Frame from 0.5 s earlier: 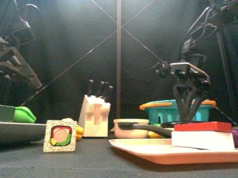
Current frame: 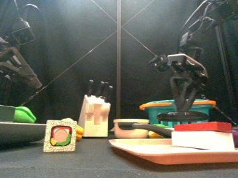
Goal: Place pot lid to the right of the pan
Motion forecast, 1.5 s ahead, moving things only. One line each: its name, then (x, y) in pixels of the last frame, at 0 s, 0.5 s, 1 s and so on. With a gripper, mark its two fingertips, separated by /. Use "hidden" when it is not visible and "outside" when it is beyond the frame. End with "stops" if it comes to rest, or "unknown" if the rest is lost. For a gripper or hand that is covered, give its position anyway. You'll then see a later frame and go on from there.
black pot lid: (183, 116) (198, 108) (225, 118) hidden
right gripper: (184, 112)/(180, 111) (200, 104)/(197, 103) (230, 117)/(226, 117) (236, 130)/(231, 129)

